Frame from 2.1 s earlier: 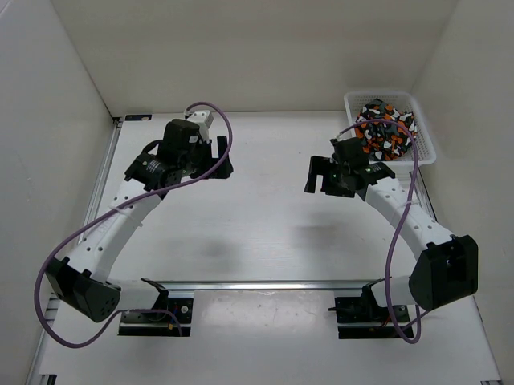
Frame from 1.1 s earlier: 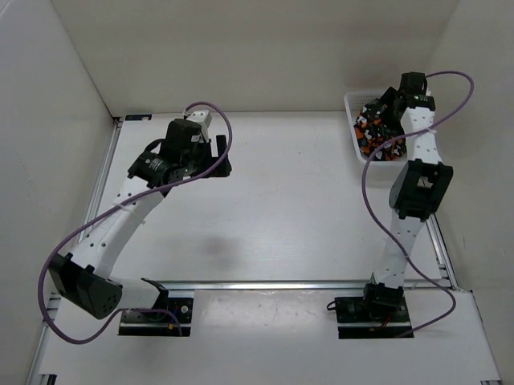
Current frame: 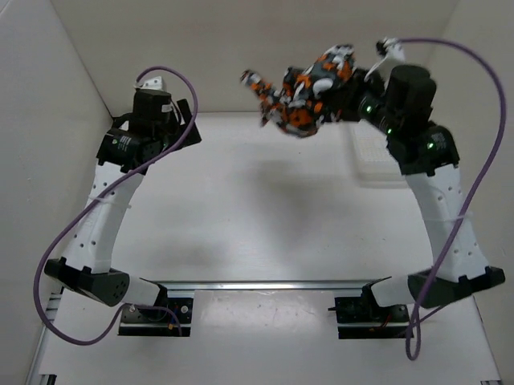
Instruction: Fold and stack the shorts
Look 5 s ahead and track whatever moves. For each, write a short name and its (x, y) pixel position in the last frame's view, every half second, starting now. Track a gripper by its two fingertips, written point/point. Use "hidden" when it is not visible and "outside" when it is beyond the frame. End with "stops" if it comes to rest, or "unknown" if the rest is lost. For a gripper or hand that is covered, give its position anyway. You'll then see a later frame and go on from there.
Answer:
orange camouflage shorts: (304, 93) (238, 205) (237, 207) (233, 195) (242, 151) (275, 201) (275, 201) (275, 202) (272, 197) (274, 192) (279, 193)
robot's left gripper: (167, 143)/(196, 134) (165, 178)/(193, 169) (193, 210)/(216, 204) (215, 187)/(215, 187) (197, 130)/(202, 129) (199, 194)/(203, 193) (205, 194)/(229, 187) (225, 206)/(229, 205) (227, 198)/(227, 198) (215, 178)/(235, 172) (219, 214)/(242, 214)
robot's right gripper: (323, 97)/(323, 97) (295, 187)/(316, 189) (293, 207)/(317, 212) (287, 187)/(287, 187) (318, 120)/(318, 120) (334, 212)/(355, 218) (326, 214)/(349, 229) (326, 218)/(341, 239) (332, 206)/(332, 206) (334, 177)/(334, 177) (336, 195)/(336, 195)

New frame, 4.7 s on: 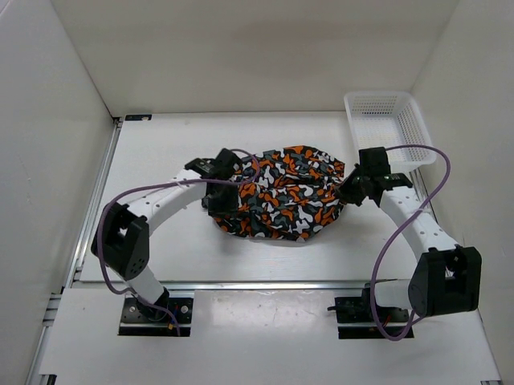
orange camouflage shorts: (279, 193) (279, 193) (275, 192) (275, 199) (278, 209) (277, 204) (267, 158) (274, 171) (275, 173) (272, 170) (272, 168)
robot's left gripper: (223, 217)/(235, 217) (225, 207)/(244, 209) (231, 190)/(231, 190) (200, 244)/(226, 237) (204, 266)/(228, 255) (223, 246)/(223, 246) (199, 118)/(199, 118) (189, 240)/(211, 229) (192, 240)/(214, 226) (207, 227)/(209, 226) (203, 214)/(203, 214)
robot's right gripper: (335, 195)/(335, 195) (337, 195)/(337, 195) (339, 193)/(339, 193) (339, 220)/(355, 232) (338, 242)/(357, 261) (345, 245)/(345, 245) (344, 115)/(344, 115) (340, 225)/(355, 237) (329, 227)/(347, 245) (328, 201)/(337, 210) (336, 201)/(336, 201)

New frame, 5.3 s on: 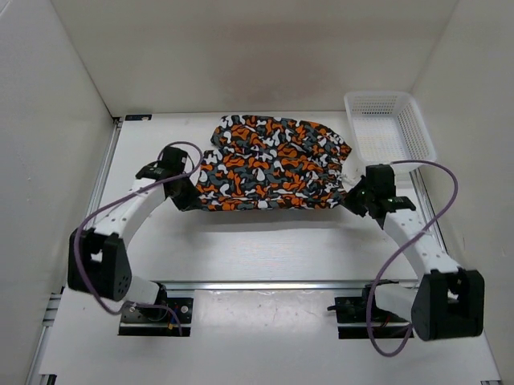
orange camouflage shorts: (273, 166) (272, 172) (235, 189) (168, 223) (174, 222) (169, 220) (177, 209) (245, 140) (278, 134) (279, 184) (279, 188)
robot's left gripper: (200, 206)/(200, 206) (165, 149)/(165, 149) (92, 147)/(92, 147) (133, 98)/(133, 98) (157, 107)/(157, 107) (149, 110)/(149, 110) (151, 111)/(151, 111) (178, 67)/(178, 67) (196, 160)/(196, 160) (189, 195)/(189, 195) (189, 197)/(189, 197)
robot's right gripper: (341, 201)/(341, 201) (363, 160)/(363, 160) (400, 152)/(400, 152) (367, 137)/(367, 137) (280, 181)/(289, 181) (218, 226)/(237, 217) (199, 222)/(199, 222) (272, 111)/(272, 111) (287, 214)/(314, 208) (302, 227)/(324, 235) (311, 224)/(319, 238)

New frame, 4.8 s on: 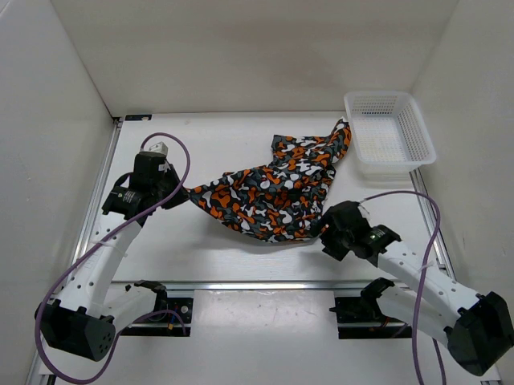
orange camouflage shorts: (279, 188) (279, 188) (279, 189) (279, 177) (284, 187) (285, 193) (284, 193) (280, 173) (286, 166) (271, 199) (265, 215)
robot's left gripper: (189, 195)/(189, 195) (189, 197)/(189, 197) (189, 197)/(189, 197) (188, 195)/(188, 195) (190, 190)/(190, 190) (200, 210)/(200, 210) (201, 210)/(201, 210) (201, 200)/(201, 200) (142, 120)/(142, 120) (71, 157)/(71, 157) (152, 113)/(152, 113)
robot's right gripper: (307, 233)/(323, 248) (313, 223)/(318, 233) (312, 227)/(314, 231) (318, 210)/(318, 210) (331, 191)/(342, 197) (328, 235)/(342, 252) (323, 242)/(332, 256) (335, 225)/(335, 225) (400, 126)/(400, 126) (432, 143)/(432, 143) (364, 128)/(364, 128)

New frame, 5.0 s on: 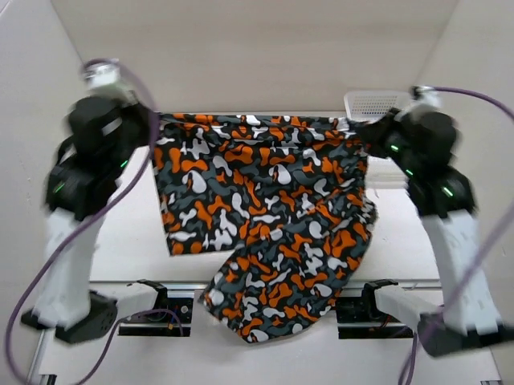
orange camouflage shorts: (265, 215) (254, 193) (247, 187) (258, 199) (269, 213) (268, 214) (268, 214) (234, 221) (234, 221) (233, 220) (258, 217)
robot's left gripper: (157, 113)/(157, 113) (170, 112)/(170, 112) (164, 110)/(164, 110) (197, 185)/(197, 185) (212, 248)/(217, 248) (204, 257)/(227, 252) (201, 242)/(219, 235) (187, 219)/(205, 211) (185, 212)/(203, 205) (180, 212)/(198, 204) (196, 212)/(196, 212)
robot's right gripper: (359, 129)/(359, 129) (314, 137)/(314, 137) (306, 129)/(306, 129) (333, 158)/(333, 158) (348, 200)/(356, 206) (343, 203)/(365, 217) (336, 216)/(344, 222) (301, 218)/(323, 231) (312, 216)/(329, 226) (313, 213)/(313, 213) (344, 208)/(344, 208)

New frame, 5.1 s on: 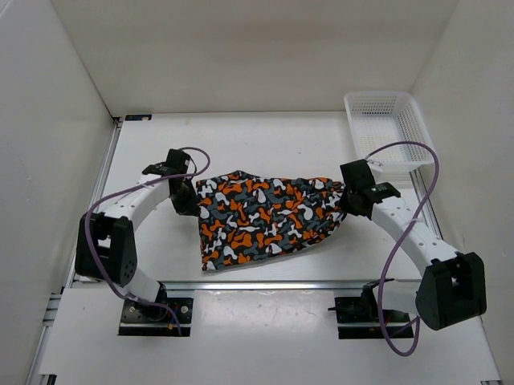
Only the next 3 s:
orange camouflage shorts: (263, 217) (271, 215) (255, 220) (250, 220) (246, 221) stops
robot's left gripper: (198, 214)/(198, 214) (209, 217)/(209, 217) (212, 214)/(212, 214) (210, 213)/(210, 213) (191, 199)/(197, 196) (216, 190)/(216, 190) (219, 209)/(219, 209)
robot's right gripper: (347, 207)/(347, 208) (348, 192)/(348, 192) (259, 197)/(259, 197) (229, 213)/(229, 213) (207, 228)/(228, 209) (261, 202)/(261, 202) (270, 218)/(273, 217)

